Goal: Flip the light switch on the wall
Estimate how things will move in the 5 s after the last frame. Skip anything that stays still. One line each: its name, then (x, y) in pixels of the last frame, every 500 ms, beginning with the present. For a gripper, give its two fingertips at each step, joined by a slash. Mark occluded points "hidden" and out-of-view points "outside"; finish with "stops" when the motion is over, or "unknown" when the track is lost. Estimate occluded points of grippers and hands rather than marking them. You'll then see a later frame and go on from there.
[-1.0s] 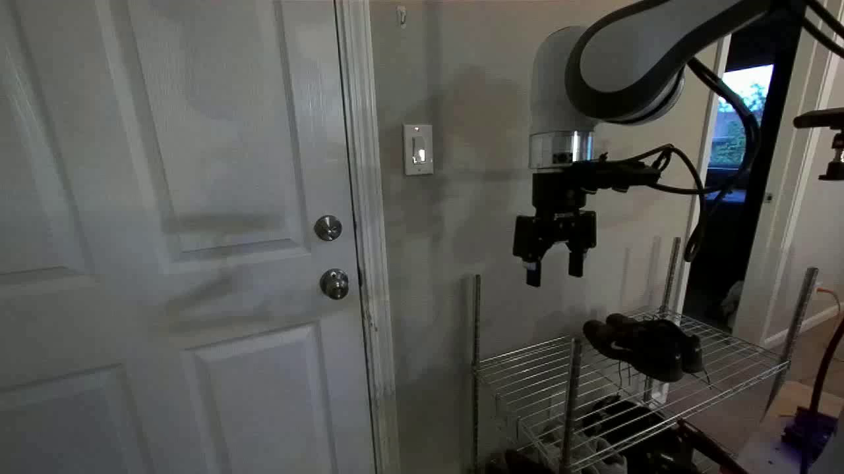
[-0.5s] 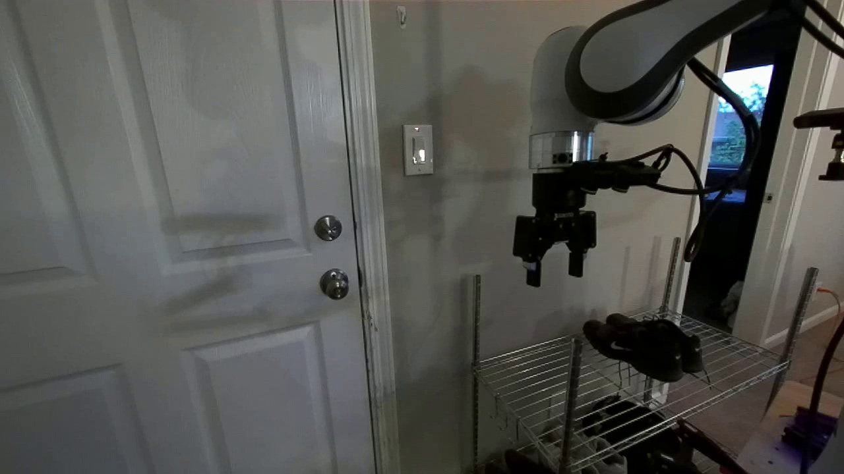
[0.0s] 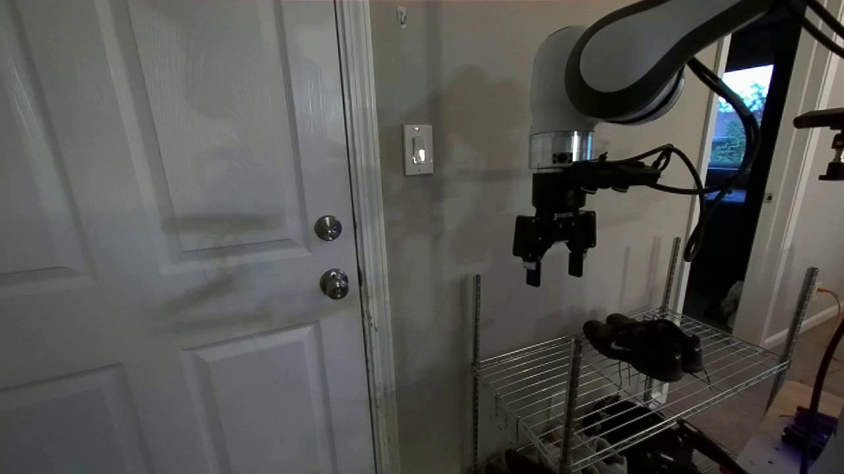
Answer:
gripper: (574, 275)/(535, 284) (534, 276)/(495, 283) (467, 261)/(437, 270) (445, 226)/(432, 230) (439, 203)/(438, 203) (434, 173)/(432, 174) (434, 162)/(432, 163) (430, 151)/(428, 152) (423, 149)/(421, 149) stops

